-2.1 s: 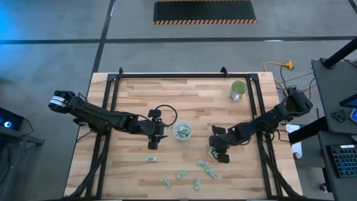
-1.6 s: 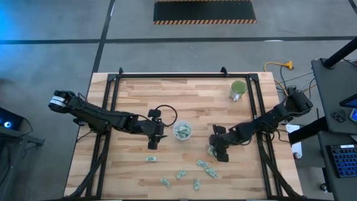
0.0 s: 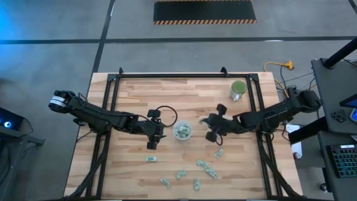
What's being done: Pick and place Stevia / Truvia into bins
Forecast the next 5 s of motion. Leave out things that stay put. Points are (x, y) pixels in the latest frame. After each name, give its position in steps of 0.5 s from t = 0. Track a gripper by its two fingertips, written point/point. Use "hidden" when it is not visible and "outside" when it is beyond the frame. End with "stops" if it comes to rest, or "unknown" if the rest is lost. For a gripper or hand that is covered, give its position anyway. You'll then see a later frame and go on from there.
green sweetener packet: (202, 121) (186, 128) (184, 131) stops
green sweetener packet: (151, 159) (151, 159) (151, 159) (151, 159) (151, 159) (151, 159) (151, 159) (152, 159) (153, 156) hidden (179, 129)
robot's left gripper: (167, 126)/(166, 134) (165, 126)/(165, 134) (165, 126)/(164, 134) (164, 126)/(163, 134) (154, 145)/(154, 152) (156, 153)/(155, 160) (154, 155)/(154, 162) (155, 155)/(154, 158) (162, 147)/(162, 148) (174, 132)/(174, 132) (182, 124)/(182, 125)
robot's right gripper: (204, 120)/(204, 120) (187, 126)/(187, 126) (185, 129)/(185, 129) (188, 132)/(187, 127) (200, 134)/(200, 128) (206, 132)/(206, 127) stops

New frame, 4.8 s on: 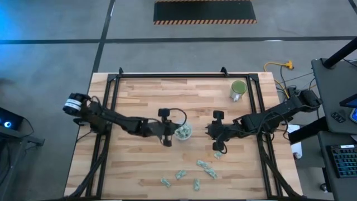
green sweetener packet: (219, 154) (219, 154) (219, 154) (219, 154) (219, 154) (219, 154) hidden hidden hidden (181, 131) (181, 130)
robot's left gripper: (180, 125)/(180, 125) (183, 123)/(183, 124) (186, 123)/(186, 125) (183, 120)/(184, 126) (174, 119)/(174, 125) (171, 119)/(172, 126) (171, 119)/(172, 126) (171, 119)/(172, 125) (170, 119)/(171, 126) (158, 110)/(160, 116) (157, 109)/(159, 116)
robot's right gripper: (206, 132)/(206, 128) (206, 132)/(206, 129) (206, 132)/(206, 129) (211, 139)/(210, 137) (217, 153)/(216, 150) (217, 156)/(217, 154) (216, 153)/(216, 153) (207, 144)/(207, 144) (190, 130)/(190, 130) (182, 131)/(182, 131) (181, 133)/(181, 133)

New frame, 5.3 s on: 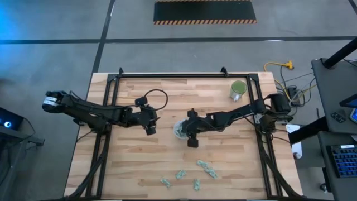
green sweetener packet: (165, 183) (165, 183) (165, 183) (165, 183) (165, 183) (165, 183) (166, 181) (167, 177) (172, 152) (177, 126) (181, 126)
robot's left gripper: (157, 109)/(159, 116) (157, 110)/(159, 116) (157, 110)/(159, 116) (160, 128)/(160, 135) (164, 163)/(161, 169) (166, 172)/(163, 178) (166, 178)/(163, 183) (165, 179)/(165, 180) (171, 152)/(171, 152) (175, 124)/(175, 124) (179, 123)/(179, 123)
robot's right gripper: (182, 132)/(182, 132) (181, 133)/(181, 132) (183, 135)/(183, 129) (200, 130)/(200, 125) (209, 129)/(209, 125) stops

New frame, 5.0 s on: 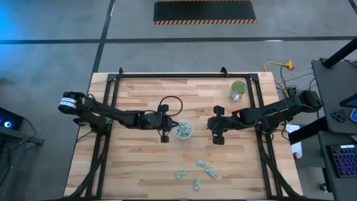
robot's left gripper: (179, 123)/(179, 123) (183, 124)/(183, 124) (183, 121)/(183, 124) (175, 118)/(176, 125) (168, 123)/(167, 130) (167, 123)/(166, 130) stops
robot's right gripper: (207, 128)/(207, 125) (207, 128)/(207, 125) (207, 128)/(207, 126) (207, 134)/(207, 132) (205, 155)/(205, 153) (205, 166)/(204, 164) (204, 168)/(204, 162) (205, 167)/(205, 161) (205, 166)/(206, 161) (208, 162)/(208, 161) (204, 134)/(204, 134)

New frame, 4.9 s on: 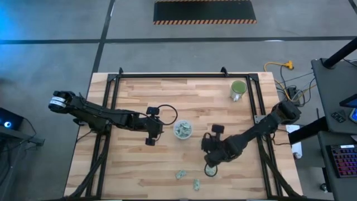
robot's left gripper: (164, 124)/(164, 130) (164, 124)/(164, 130) (164, 124)/(164, 130) (164, 124)/(164, 130) (164, 124)/(163, 130) (164, 124)/(163, 130) (164, 124)/(163, 130) (164, 128)/(163, 135) (167, 133)/(166, 139) (174, 164)/(170, 171) (178, 170)/(175, 176)
robot's right gripper: (207, 140)/(207, 140) (191, 125)/(191, 125) (185, 126)/(185, 126) (185, 126)/(185, 126) (184, 129)/(184, 129) (183, 130)/(183, 129) (186, 132)/(185, 126) (197, 136)/(196, 131) (211, 151)/(211, 146) (213, 153)/(213, 149) (213, 153)/(213, 150)

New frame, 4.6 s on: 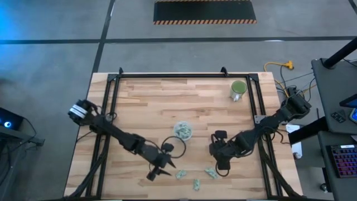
green sweetener packet: (181, 174) (181, 174) (181, 174) (181, 174) (182, 175) (182, 177) (178, 173) (169, 161) (179, 138) (183, 132) (183, 132)
robot's left gripper: (175, 168)/(172, 174) (178, 171)/(175, 177) (179, 173)/(176, 180) (180, 171)/(177, 178) (180, 172)/(177, 178) (181, 175)/(178, 181) (177, 175)/(177, 177) (171, 162)/(170, 162) (177, 131)/(177, 131) (182, 130)/(182, 130) (181, 128)/(181, 134)

